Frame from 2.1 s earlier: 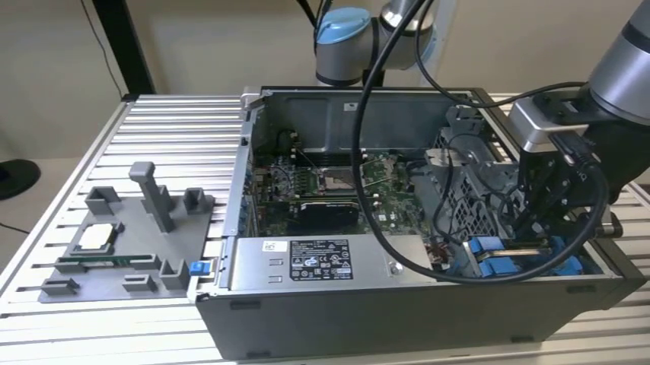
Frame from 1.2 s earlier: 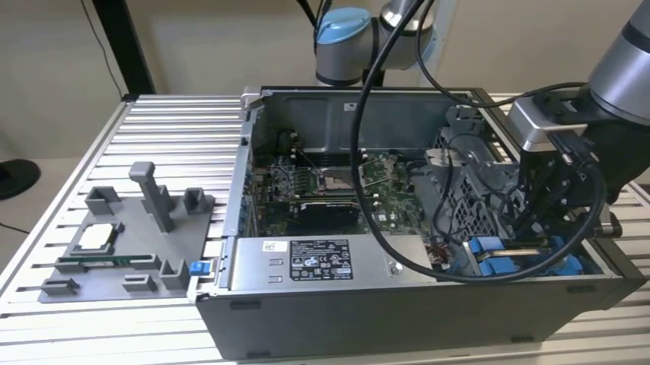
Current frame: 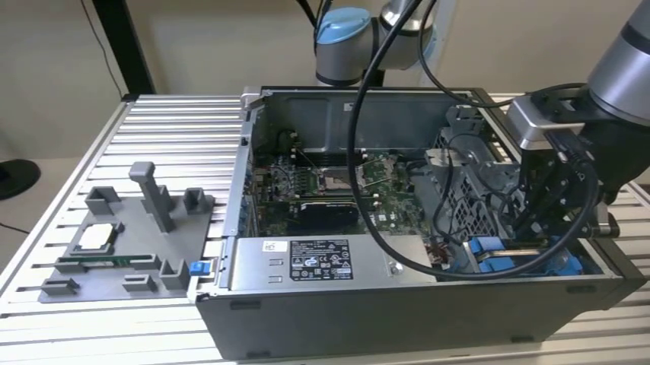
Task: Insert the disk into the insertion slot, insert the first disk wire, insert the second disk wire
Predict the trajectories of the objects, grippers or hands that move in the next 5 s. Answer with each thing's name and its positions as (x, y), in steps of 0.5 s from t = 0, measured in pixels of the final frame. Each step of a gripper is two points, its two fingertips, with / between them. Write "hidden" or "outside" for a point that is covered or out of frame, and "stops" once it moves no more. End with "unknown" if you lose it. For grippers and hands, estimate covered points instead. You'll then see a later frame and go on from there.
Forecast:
gripper: (522, 232)/(522, 232) (524, 230)/(524, 230) (524, 230)/(524, 230) (524, 231)/(524, 231) (523, 231)/(523, 231) (522, 234)/(522, 234) (521, 234)/(521, 234) (520, 235)/(520, 235) (527, 225)/(527, 225) (537, 213)/(537, 213) (547, 199)/(547, 199)

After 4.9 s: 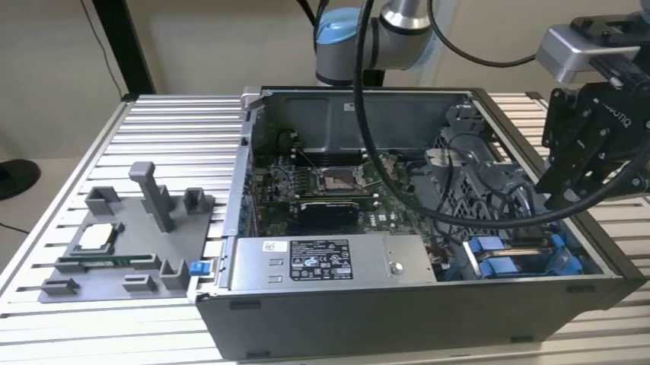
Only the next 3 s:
gripper: (545, 201)/(545, 201) (548, 197)/(548, 197) (549, 197)/(549, 197) (557, 197)/(557, 197) (555, 160)/(601, 222) (561, 160)/(608, 222) (562, 160)/(609, 222)

